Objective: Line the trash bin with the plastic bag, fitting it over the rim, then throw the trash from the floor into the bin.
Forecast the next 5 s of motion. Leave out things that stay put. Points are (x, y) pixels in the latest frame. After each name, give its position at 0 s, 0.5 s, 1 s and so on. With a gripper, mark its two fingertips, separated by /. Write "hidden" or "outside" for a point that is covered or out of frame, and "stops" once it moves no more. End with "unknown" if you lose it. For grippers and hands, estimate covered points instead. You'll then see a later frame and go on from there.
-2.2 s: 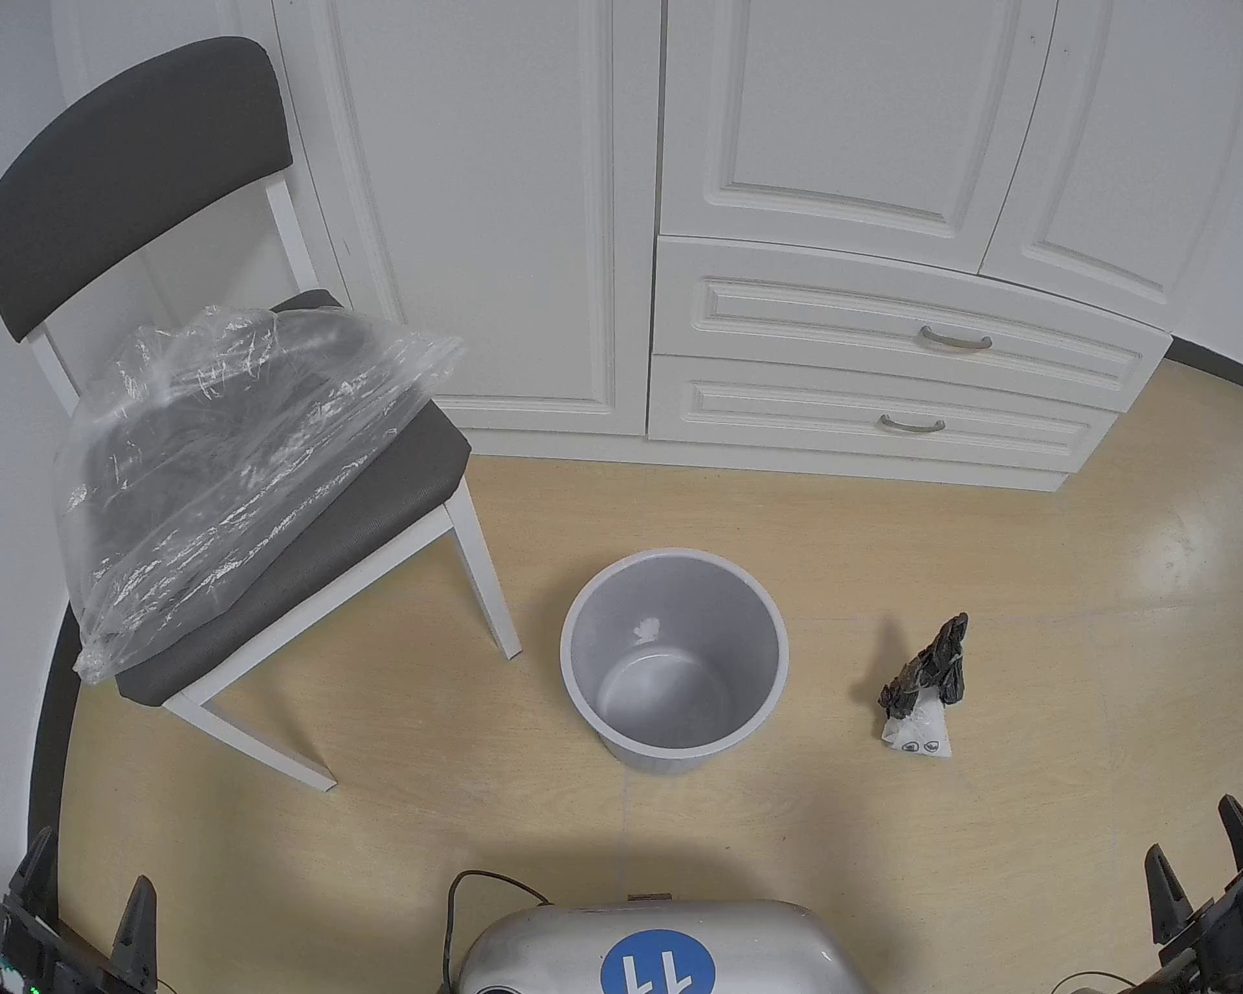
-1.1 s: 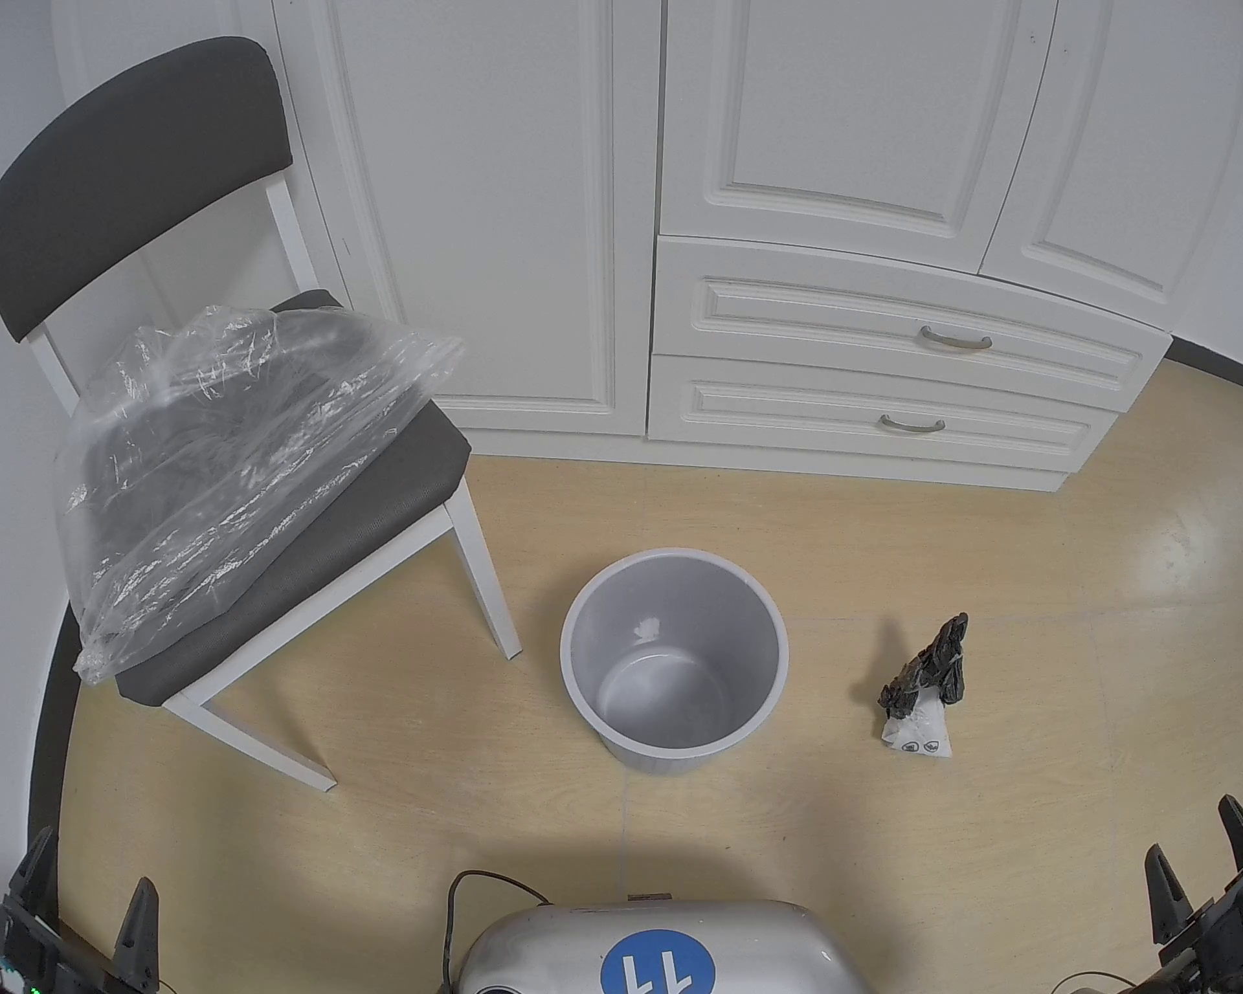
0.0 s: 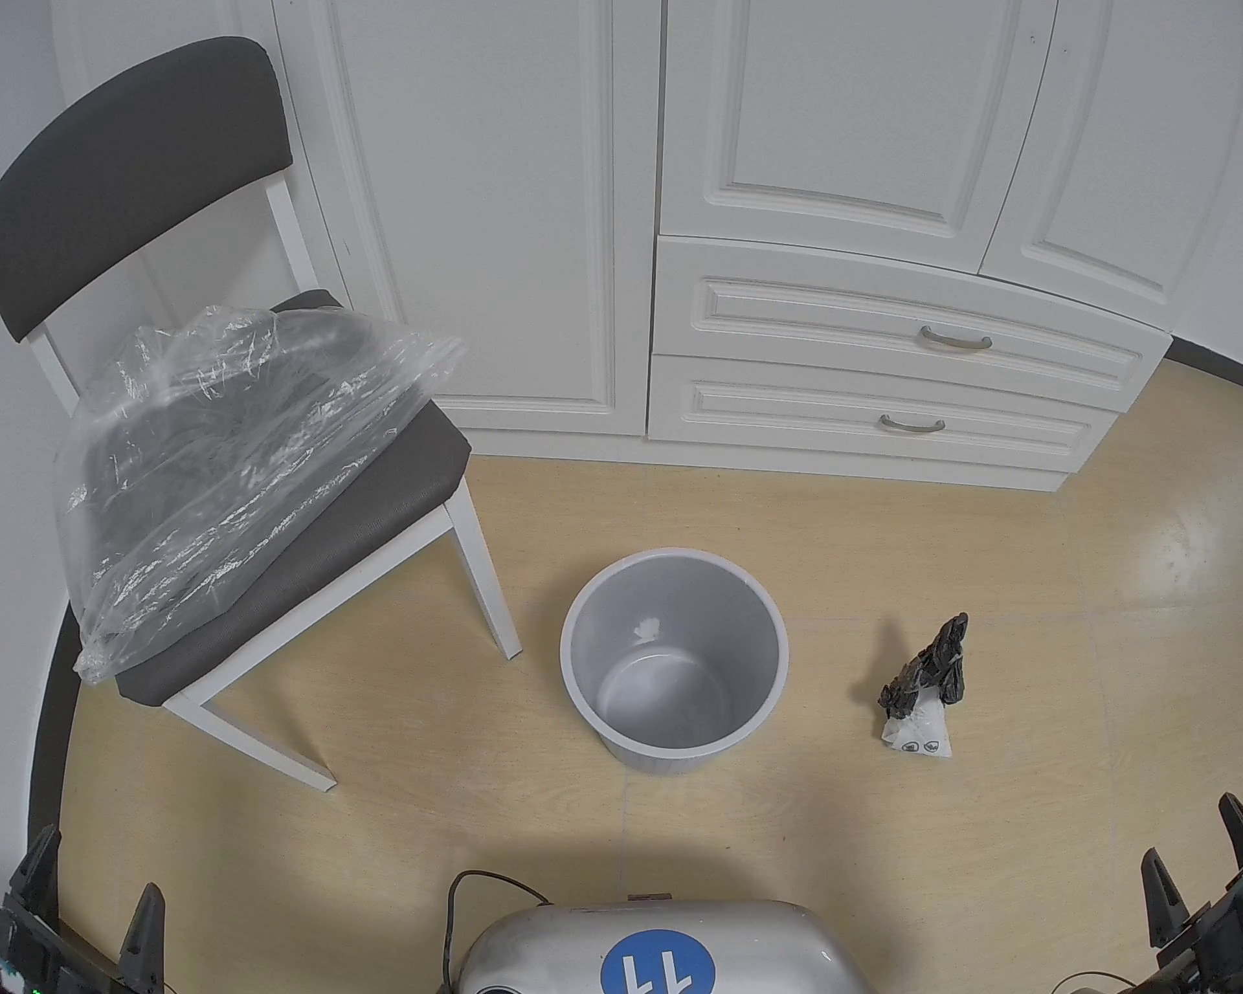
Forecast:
robot's left gripper: (57, 831)/(153, 886) (58, 831)/(152, 886) (40, 819)/(126, 862) outside/(80, 836) outside/(75, 778) outside/(83, 616) (31, 623)/(128, 665) (18, 655)/(109, 700) (15, 648)/(95, 686) (19, 658)/(97, 692) (14, 652)/(91, 683)
robot's right gripper: (1152, 852)/(1222, 799) (1154, 850)/(1223, 800) (1157, 847)/(1224, 799) (1197, 817)/outside (1203, 756)/outside (1170, 538)/(1230, 520) (1118, 512)/(1183, 509) (1093, 538)/(1163, 532) (1066, 556)/(1139, 552) (1058, 564)/(1132, 558) (1057, 565)/(1130, 558)

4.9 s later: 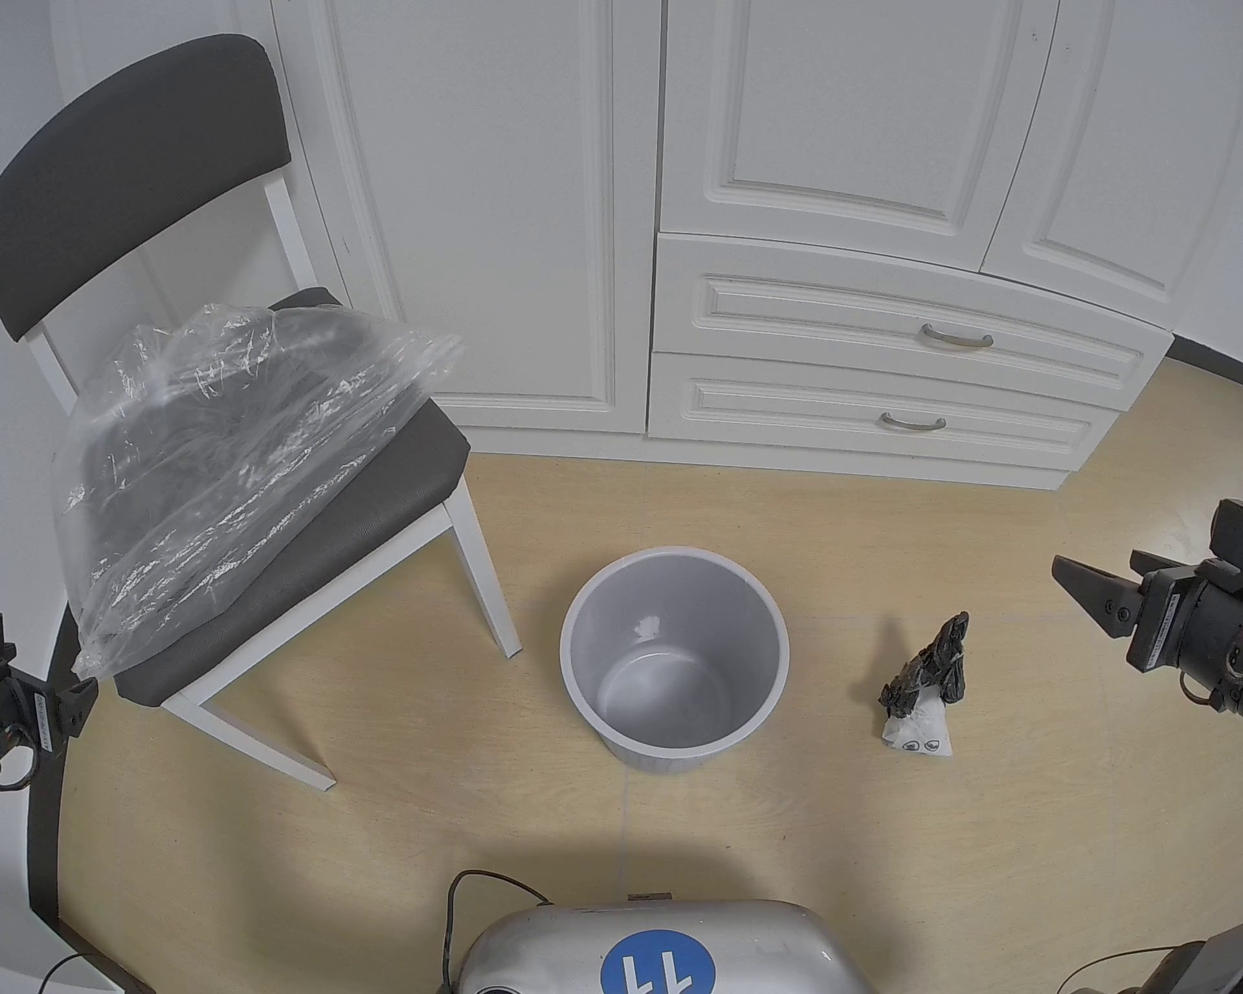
robot's left gripper: (13, 651)/(91, 682) (13, 651)/(90, 682) (11, 625)/(87, 653) (37, 613)/(114, 628) (36, 618)/(109, 628) (39, 618)/(111, 626) (43, 601)/(114, 607) (35, 587)/(106, 591) (13, 568)/(86, 569) (20, 561)/(63, 564) (48, 556)/(52, 557)
robot's right gripper: (1060, 563)/(1133, 557) (1042, 578)/(1114, 568) (1037, 583)/(1110, 573) (1042, 578)/(1113, 569) (1051, 568)/(1121, 561) (1056, 565)/(1124, 558) (1057, 565)/(1125, 558) (1062, 562)/(1128, 554) (1066, 558)/(1127, 550) (1069, 552)/(1125, 548) (1051, 574)/(1107, 562)

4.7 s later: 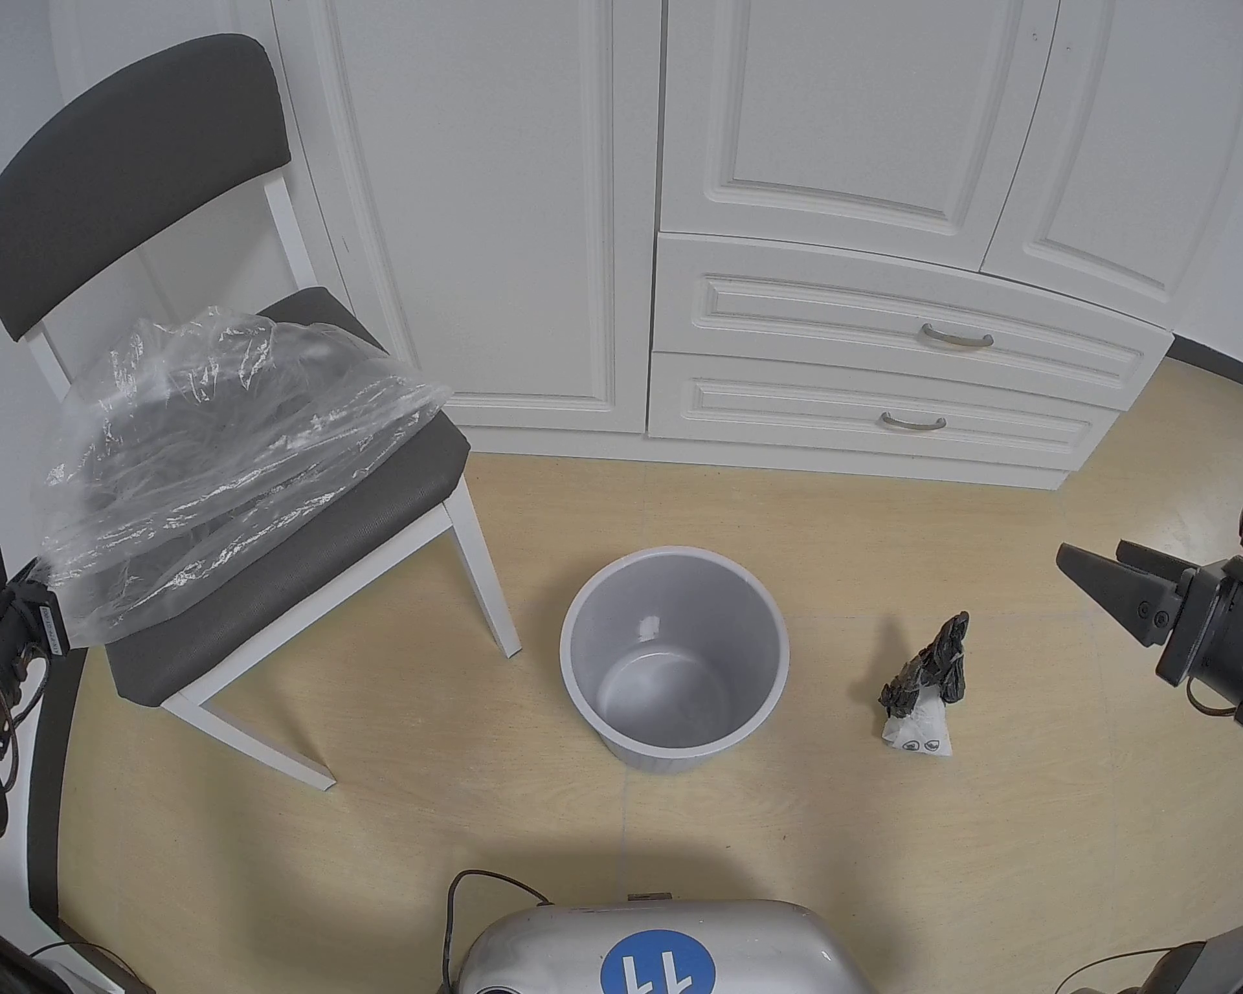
clear plastic bag: (218, 464) (227, 462) (243, 456) (301, 417) (388, 399) (435, 403) (455, 436) (453, 464) (437, 474) (383, 437) (346, 410)
robot's left gripper: (40, 565)/(45, 565) (55, 556)/(59, 557) (92, 532)/(97, 533) (191, 383)/(197, 384) (271, 277)/(279, 275) (274, 222)/(281, 219) (273, 206)/(280, 203) (241, 170)/(248, 166) (222, 147)/(228, 142) (159, 120)/(164, 115) (105, 104)/(108, 98)
robot's right gripper: (1066, 552)/(1122, 548) (1052, 582)/(1108, 567) (1058, 586)/(1114, 566) (1067, 582)/(1123, 560) (1047, 622)/(1107, 590) (1037, 638)/(1097, 606) (1000, 643)/(1065, 609) (953, 634)/(1027, 613) (858, 710)/(947, 684) (764, 673)/(862, 682) (652, 547)/(749, 587)

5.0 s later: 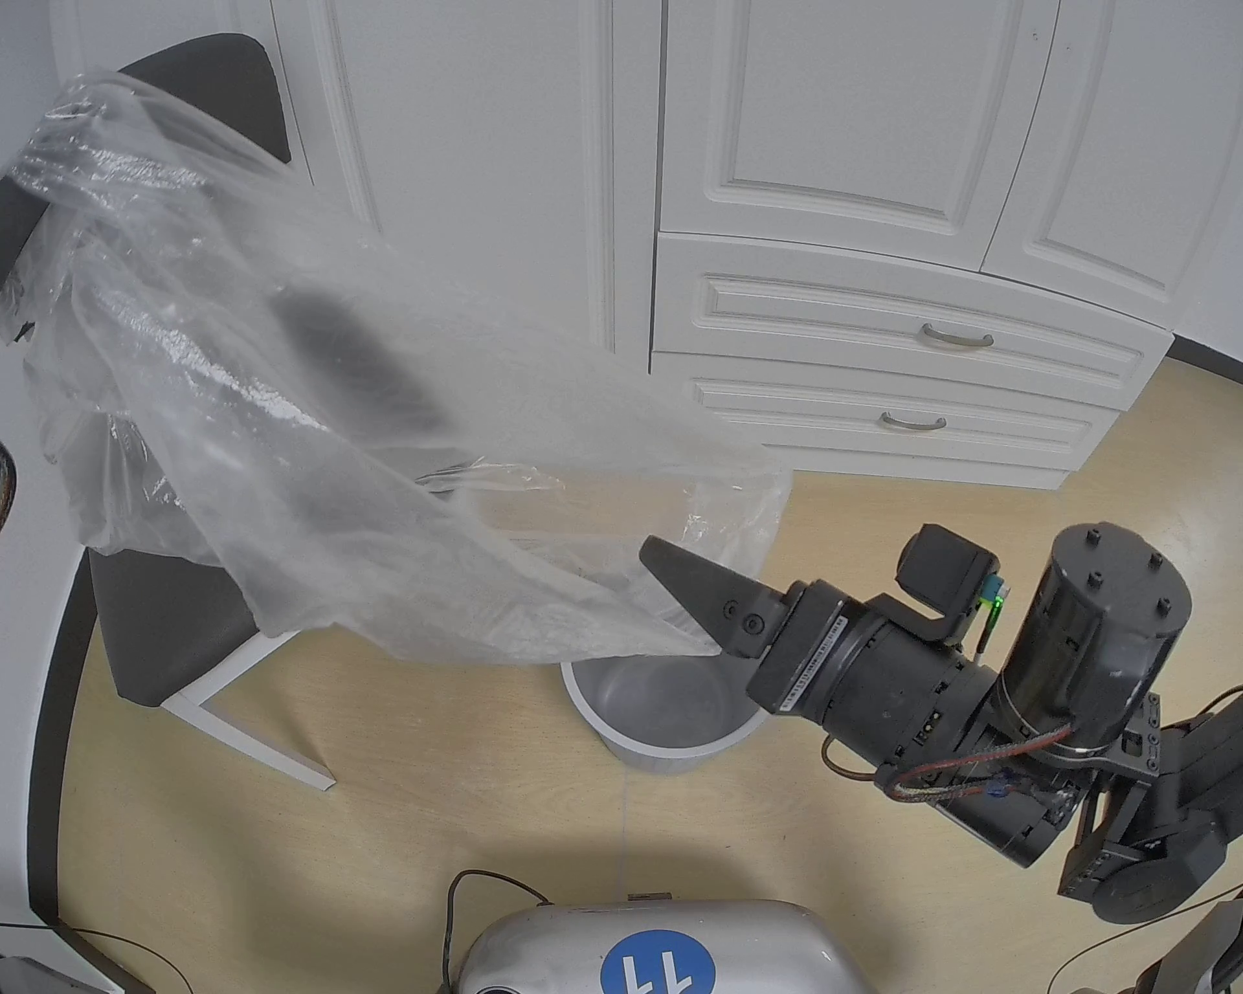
clear plastic bag: (346, 410) (342, 429) (341, 448) (347, 465) (352, 487) (352, 495) (379, 492) (552, 558) (769, 627) (820, 669) (762, 679)
robot's left gripper: (105, 104)/(108, 98) (98, 103)/(101, 97) (92, 107)/(94, 101) (99, 126)/(102, 121) (99, 132)/(101, 127) (99, 133)/(102, 128) (106, 146)/(109, 142) (239, 267)/(246, 267) (561, 545)/(572, 550) (561, 687)/(569, 692) (445, 610)/(453, 614)
robot's right gripper: (652, 547)/(749, 587) (655, 588)/(746, 616) (659, 641)/(756, 649) (670, 618)/(766, 628) (665, 655)/(763, 656) (663, 660)/(759, 660) (722, 645)/(727, 645) (820, 543)/(825, 543) (986, 448)/(990, 449) (1020, 455)/(1025, 455) (1022, 546)/(1027, 544)

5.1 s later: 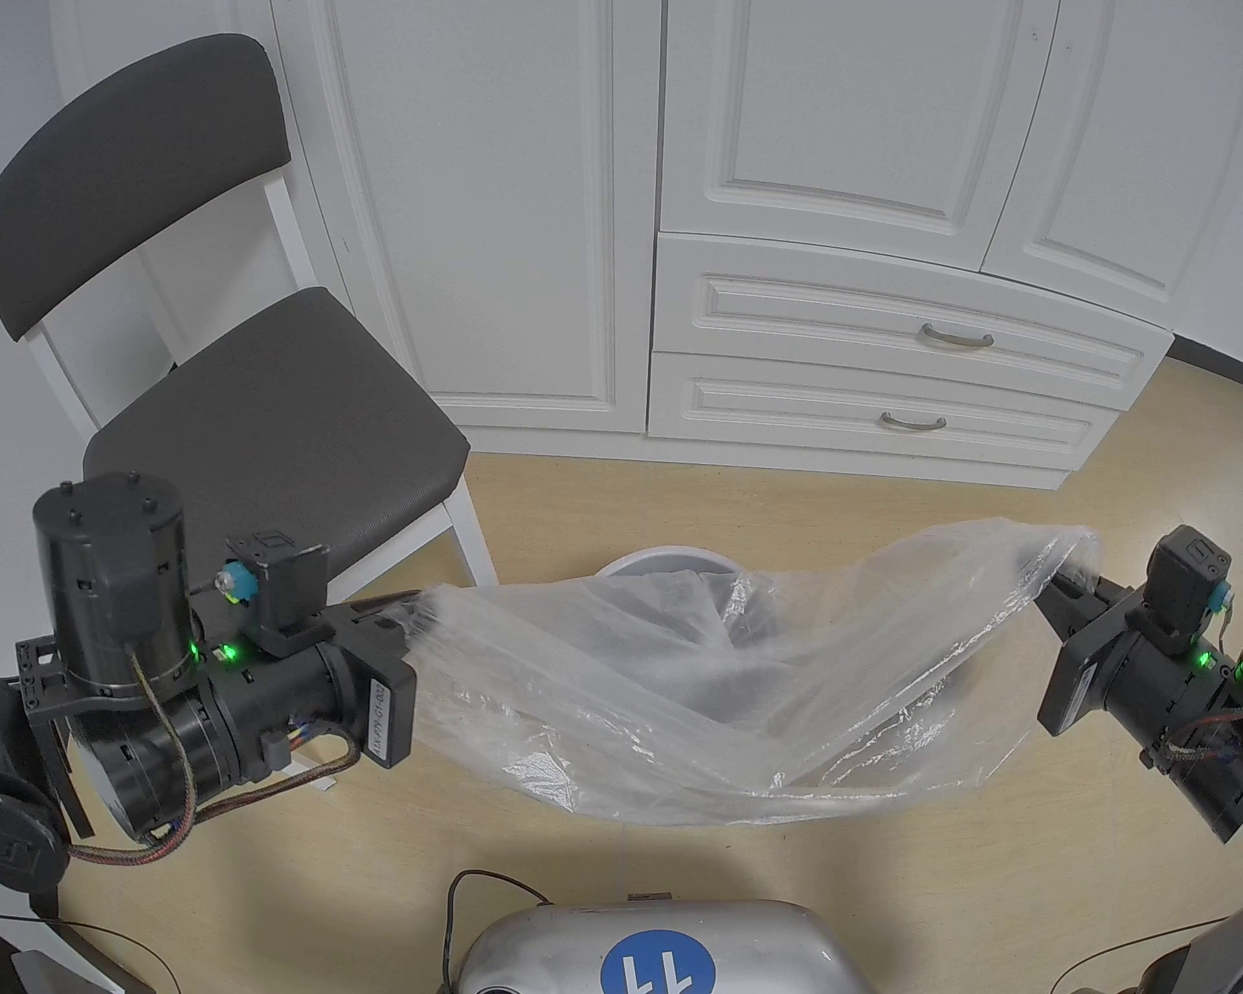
clear plastic bag: (748, 679) (723, 671) (699, 662) (680, 643) (680, 652) (680, 658) (688, 674) (695, 689) (703, 705) (689, 710) (672, 711)
robot's left gripper: (428, 602)/(435, 606) (376, 584)/(383, 588) (342, 568)/(350, 573) (318, 556)/(325, 561) (320, 558)/(327, 563) (343, 550)/(351, 555) (419, 514)/(427, 519) (470, 553)/(478, 559) (467, 563)/(475, 568) (444, 566)/(452, 571) (423, 568)/(431, 573)
robot's right gripper: (1024, 560)/(1029, 557) (1031, 591)/(1037, 587) (1033, 595)/(1038, 592) (1042, 602)/(1047, 599) (1046, 617)/(1052, 614) (1040, 612)/(1045, 608) (1005, 575)/(1011, 571) (951, 613)/(957, 609) (931, 633)/(937, 629) (917, 646)/(922, 642) (905, 655)/(911, 651)

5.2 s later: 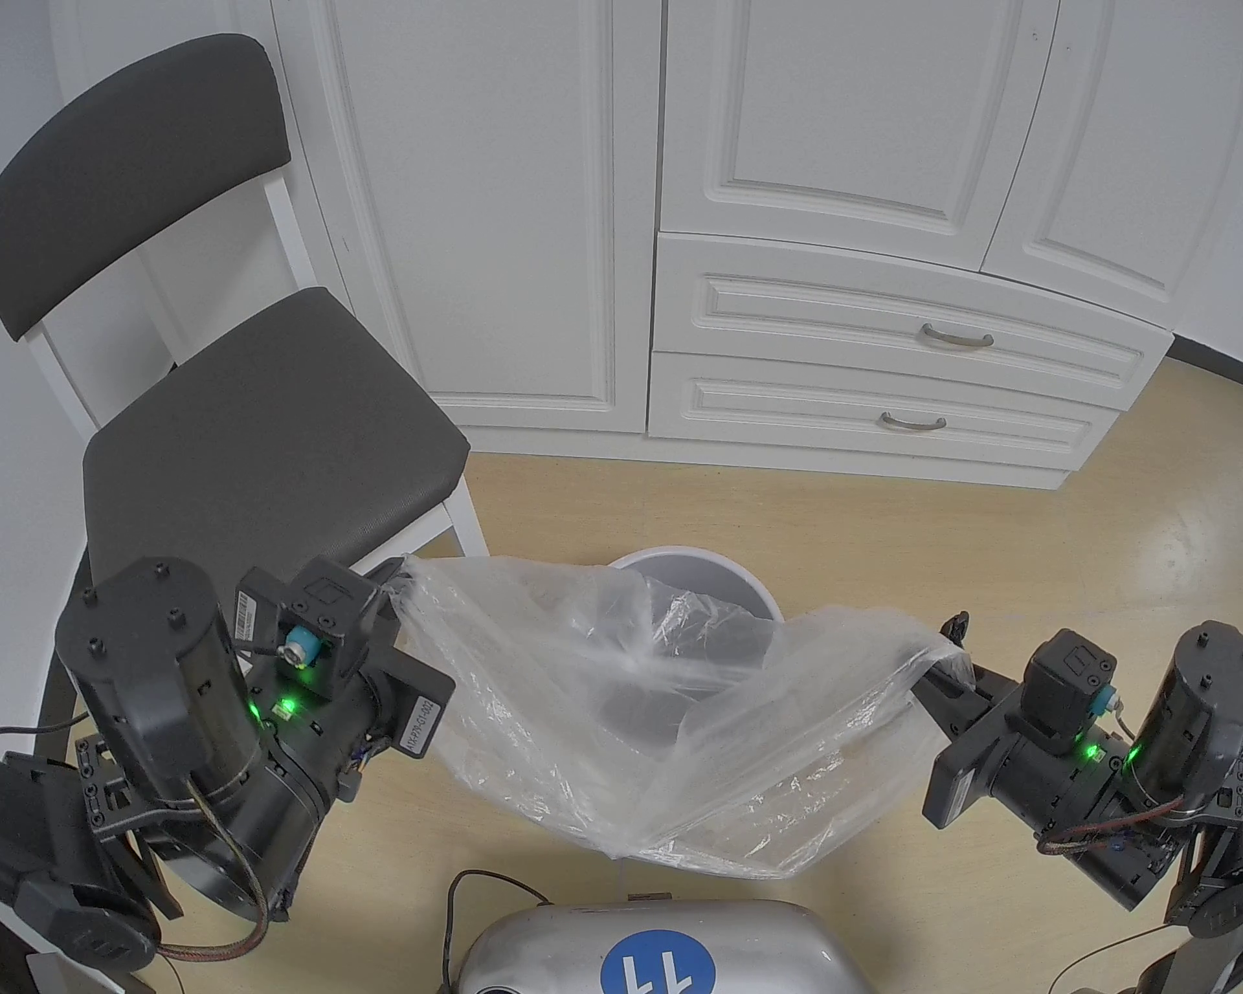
clear plastic bag: (664, 711) (666, 708) (668, 705) (665, 699) (642, 679) (659, 660) (686, 647) (698, 655) (713, 660) (730, 662) (748, 664)
robot's left gripper: (400, 570)/(408, 574) (480, 593)/(488, 598) (602, 609)/(611, 614) (646, 562)/(655, 564) (680, 590)/(689, 593) (760, 651)/(768, 653) (784, 616)/(791, 618) (748, 604)/(756, 605) (747, 605)/(754, 606) (772, 617)/(780, 616) (736, 595)/(742, 594)
robot's right gripper: (904, 656)/(910, 652) (865, 690)/(871, 686) (790, 663)/(796, 660) (721, 679)/(727, 677) (690, 656)/(696, 655) (726, 643)/(730, 643) (783, 605)/(787, 605) (806, 613)/(810, 613) (852, 607)/(856, 607) (883, 568)/(887, 567) (870, 557)/(875, 557)

